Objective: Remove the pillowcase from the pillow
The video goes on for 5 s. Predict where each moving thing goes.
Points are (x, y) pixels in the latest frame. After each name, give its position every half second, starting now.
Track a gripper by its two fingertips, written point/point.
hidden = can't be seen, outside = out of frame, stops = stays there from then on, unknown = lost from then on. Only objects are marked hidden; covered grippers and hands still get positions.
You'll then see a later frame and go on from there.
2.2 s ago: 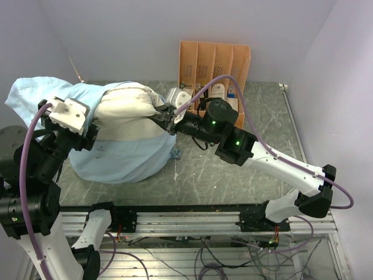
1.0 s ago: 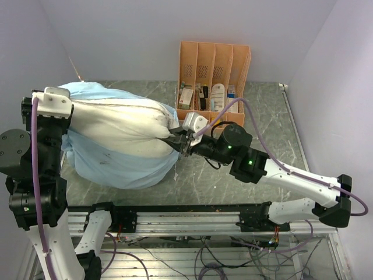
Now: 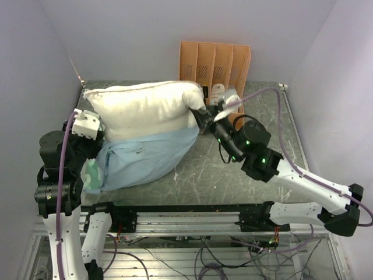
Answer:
white pillow: (141, 125) (129, 98) (124, 89) (102, 111) (101, 117) (104, 118) (103, 119) (103, 121) (106, 121) (109, 120) (109, 117)
light blue pillowcase: (139, 159) (129, 137) (129, 127) (119, 144) (117, 150) (121, 149) (120, 150) (121, 152) (123, 153) (128, 157) (127, 156)
robot's left gripper: (78, 131)/(96, 136) (44, 104)/(79, 115) (51, 88)/(87, 103) (85, 72)/(112, 94) (105, 97)/(107, 100) (99, 96)/(99, 96) (99, 98)/(99, 98) (99, 104)/(99, 104) (96, 103)/(96, 103) (88, 96)/(88, 96) (86, 92)/(86, 92)
robot's right gripper: (192, 104)/(193, 103) (175, 71)/(176, 71) (152, 68)/(153, 67) (115, 94)/(116, 93) (113, 108)/(114, 107) (162, 118)/(175, 103) (169, 144)/(177, 134) (163, 133)/(164, 132) (173, 145)/(173, 145) (184, 164)/(184, 164) (172, 140)/(182, 133)

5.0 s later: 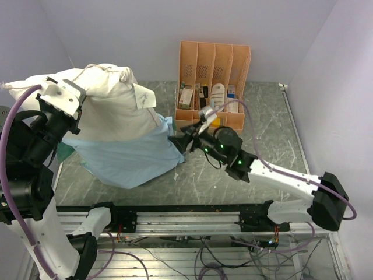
white pillow: (109, 117) (110, 118) (111, 120) (112, 121) (114, 124) (112, 128) (122, 106) (156, 98) (172, 93) (172, 98) (173, 102)
light blue pillowcase: (127, 156) (127, 157) (128, 157) (129, 161) (131, 164) (129, 166) (131, 154) (139, 142) (142, 141) (144, 147) (143, 151)
robot's left gripper: (86, 92)/(86, 92) (86, 94)/(86, 94) (87, 96)/(87, 96) (88, 96)/(88, 96) (101, 102)/(101, 102) (103, 105)/(103, 105) (90, 95)/(114, 114) (97, 114)/(115, 126) (101, 127)/(114, 139) (112, 132)/(122, 143) (110, 131)/(118, 141)
robot's right gripper: (169, 137)/(179, 129) (170, 138)/(177, 132) (170, 139)/(170, 139) (181, 159)/(182, 158) (171, 104)/(182, 80) (112, 135)/(118, 104) (142, 90)/(142, 90) (189, 95)/(190, 94) (204, 97)/(205, 96) (207, 101)/(208, 100) (209, 110)/(209, 108)

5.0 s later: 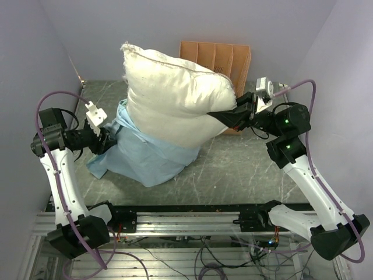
white pillow: (173, 103) (173, 100) (179, 97) (186, 92) (188, 92) (190, 92) (189, 92) (192, 92) (214, 90) (281, 93) (306, 111)
light blue pillowcase: (143, 152) (146, 152) (154, 157) (158, 154) (159, 153) (159, 152) (157, 153) (155, 153) (139, 154) (140, 166) (135, 163)
robot's left gripper: (112, 133)/(118, 141) (119, 146)/(119, 146) (109, 164)/(109, 164) (97, 159)/(105, 167) (97, 159)/(109, 171) (106, 152)/(118, 164) (108, 148)/(119, 158) (109, 156)/(109, 156) (70, 147)/(70, 147) (48, 157)/(48, 157) (65, 118)/(65, 118)
robot's right gripper: (209, 110)/(209, 108) (209, 101)/(210, 100) (219, 81)/(220, 80) (222, 77)/(223, 76) (225, 78)/(226, 78) (227, 79)/(228, 79) (225, 81)/(226, 80) (229, 77)/(230, 76) (269, 72)/(271, 72) (334, 65)/(335, 65) (339, 62)/(341, 63)

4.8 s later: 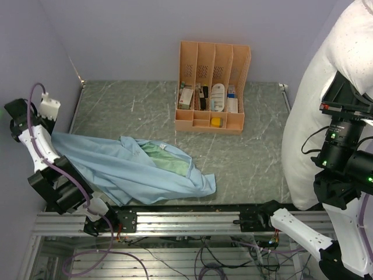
white pillow: (332, 111) (251, 111) (255, 114) (263, 120) (265, 137) (253, 144) (254, 143) (263, 149) (266, 154) stops
light blue pillowcase: (134, 168) (138, 151) (144, 153) stops
robot's left gripper: (47, 136)/(47, 136) (95, 73)/(95, 73) (94, 103)/(113, 113) (92, 118)/(112, 129) (87, 119)/(109, 128) (83, 119)/(105, 125) (82, 121)/(104, 126) (83, 121)/(105, 127) (93, 134)/(114, 138) (105, 146)/(124, 150) (110, 151)/(128, 155)
robot's right gripper: (345, 65)/(346, 66) (289, 78)/(290, 78) (297, 81)/(299, 81) (304, 103)/(310, 106) (283, 127)/(303, 142) (253, 133)/(274, 141) (270, 107)/(293, 118) (299, 116)/(323, 133) (249, 132)/(272, 136) (257, 140)/(277, 151) (258, 142)/(277, 153)

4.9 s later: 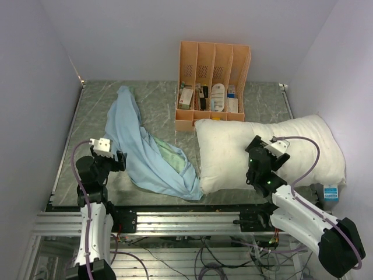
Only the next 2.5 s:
robot's left gripper: (110, 151)/(127, 154) (101, 150)/(120, 150) (99, 152)/(119, 152) (105, 158)/(124, 158) stops

